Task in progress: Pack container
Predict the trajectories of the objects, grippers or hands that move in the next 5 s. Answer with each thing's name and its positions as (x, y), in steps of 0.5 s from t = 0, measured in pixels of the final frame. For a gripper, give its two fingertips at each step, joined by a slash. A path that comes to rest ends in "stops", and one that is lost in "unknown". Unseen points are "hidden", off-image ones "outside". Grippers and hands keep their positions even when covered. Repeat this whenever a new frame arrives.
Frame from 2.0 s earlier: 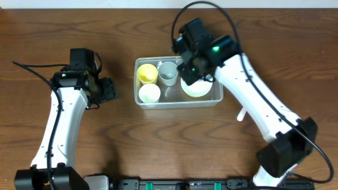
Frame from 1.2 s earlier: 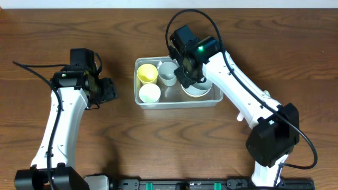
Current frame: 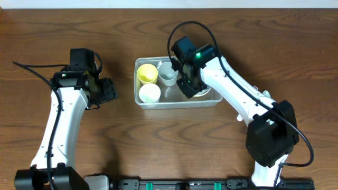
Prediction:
grey-blue bowl: (198, 80) (199, 78) (201, 76) (201, 76) stops
cream white bowl: (197, 82) (199, 79) (200, 78) (200, 78) (200, 78) (200, 78) (200, 78) (201, 78) (202, 77) stops
robot's right gripper: (191, 90)/(192, 90) (189, 88)/(193, 86) (186, 84)/(196, 77) (200, 79)/(208, 73) (192, 85)/(200, 77) (195, 83)/(197, 82) (195, 84)/(197, 82) (196, 83)/(196, 83) (199, 80)/(199, 80) (202, 75)/(202, 75) (198, 85)/(210, 70)

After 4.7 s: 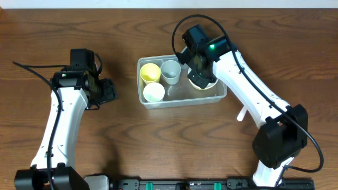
robot's right gripper: (203, 77)/(203, 77) (198, 84)/(210, 70) (194, 87)/(205, 72) (198, 85)/(200, 83) (199, 83)/(199, 83) (200, 85)/(204, 78) (198, 83)/(206, 74) (265, 53)/(290, 57) (244, 89)/(266, 98) (241, 95)/(260, 105) (241, 97)/(258, 106)

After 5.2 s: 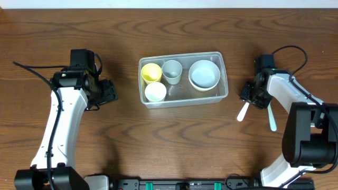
white plastic fork: (248, 103) (248, 102) (249, 101) (230, 95) (193, 85) (187, 93) (187, 99) stops
robot's right gripper: (245, 99)/(254, 104) (248, 101)/(250, 102) (248, 101)/(250, 102) (244, 63)/(246, 63) (183, 78)/(184, 76) (183, 93)/(183, 92) (183, 94)/(184, 86) (243, 47)/(267, 42) (262, 91)/(287, 93) (255, 107)/(276, 108) (262, 108)/(268, 108)

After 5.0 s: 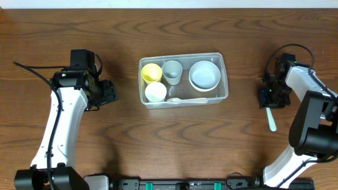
mint green spoon: (268, 110) (265, 108) (237, 92) (198, 76) (192, 96) (192, 102) stops
robot's left gripper: (94, 103)/(113, 96) (94, 103)/(113, 97) (94, 103)/(113, 97) (94, 103)/(113, 97) (94, 103)/(113, 97) (94, 103)/(113, 97) (97, 71)/(126, 71) (95, 72)/(124, 72) (84, 93)/(116, 91) (84, 127)/(114, 124) (84, 127)/(114, 124)
robot's right gripper: (262, 108)/(269, 108) (265, 107)/(266, 107) (246, 60)/(248, 60) (186, 82)/(186, 80) (187, 98)/(188, 89) (173, 77)/(185, 60) (250, 32)/(279, 36) (269, 39)/(298, 46) (268, 58)/(302, 64) (261, 116)/(292, 122) (261, 120)/(292, 127)

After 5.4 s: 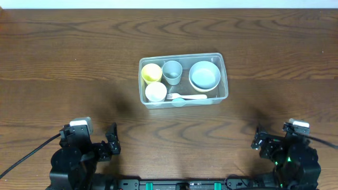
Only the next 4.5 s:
robot's left gripper: (84, 127)/(114, 124) (84, 128)/(114, 124) (84, 128)/(114, 124) (84, 128)/(114, 124) (83, 136)/(112, 131) (86, 112)/(114, 110) (88, 107)/(117, 107) stops
robot's right gripper: (259, 122)/(289, 128) (245, 105)/(277, 101) (238, 109)/(267, 103) stops

